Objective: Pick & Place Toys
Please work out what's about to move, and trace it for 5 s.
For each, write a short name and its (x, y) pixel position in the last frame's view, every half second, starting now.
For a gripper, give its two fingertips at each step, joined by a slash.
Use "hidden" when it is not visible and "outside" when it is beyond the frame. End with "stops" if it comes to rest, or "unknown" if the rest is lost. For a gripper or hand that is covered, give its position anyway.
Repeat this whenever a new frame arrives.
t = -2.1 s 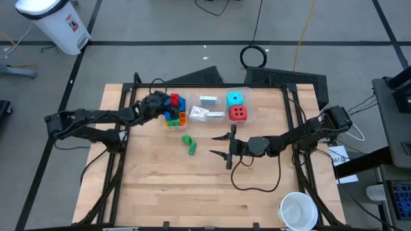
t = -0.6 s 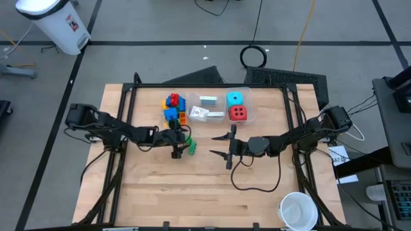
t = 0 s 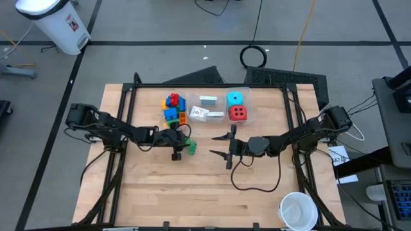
green toy block: (187, 141) (178, 119) (174, 115) (171, 112) (160, 117) (146, 122) hidden hidden hidden (142, 122) (142, 122)
robot's left gripper: (190, 139)/(190, 144) (183, 117)/(186, 122) (161, 100)/(166, 102) (163, 98)/(172, 103) (159, 101)/(169, 106) (143, 116)/(152, 120) (139, 117)/(151, 121) (144, 121)/(151, 124) (143, 117)/(146, 118) (144, 114)/(146, 115) (134, 117)/(146, 118)

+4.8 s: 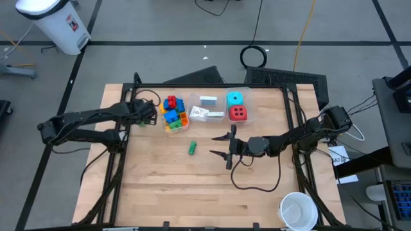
green toy block: (142, 122) (142, 122) (142, 120) (147, 121) (151, 124) (152, 125) (151, 126) hidden hidden hidden hidden
robot's left gripper: (137, 117)/(146, 118) (135, 120)/(145, 121) (138, 117)/(144, 118) (145, 109)/(149, 109) (144, 117)/(149, 118) (146, 120)/(157, 121) (145, 123)/(156, 124) (151, 122)/(156, 124) (152, 119)/(156, 120) (169, 110)/(173, 112) (173, 112)/(181, 119)

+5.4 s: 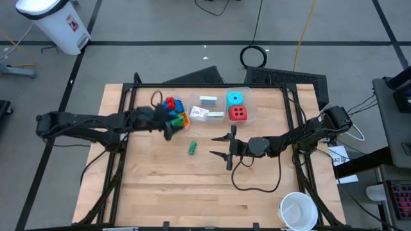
narrow green toy block: (192, 148) (192, 148) (192, 148) (193, 146) (182, 132) (164, 109) (168, 111) (174, 117) (181, 123) stops
robot's left gripper: (179, 116)/(184, 125) (185, 143)/(191, 152) (190, 145)/(197, 153) (193, 146)/(195, 149) (192, 138)/(194, 141) (159, 110)/(162, 111) (168, 111)/(171, 112) (179, 114)/(185, 122) (178, 143)/(172, 155) (168, 167)/(161, 173) (160, 172)/(160, 172)

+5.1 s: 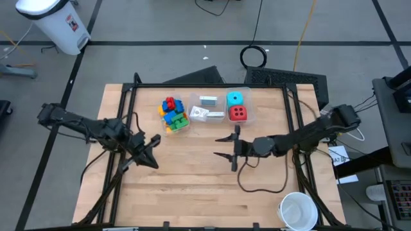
robot's left gripper: (159, 168)/(159, 169) (160, 143)/(160, 143) (151, 143)/(151, 144) (161, 139)/(160, 139) stops
robot's right gripper: (213, 151)/(214, 141) (236, 144)/(237, 135) (251, 134)/(252, 125) stops

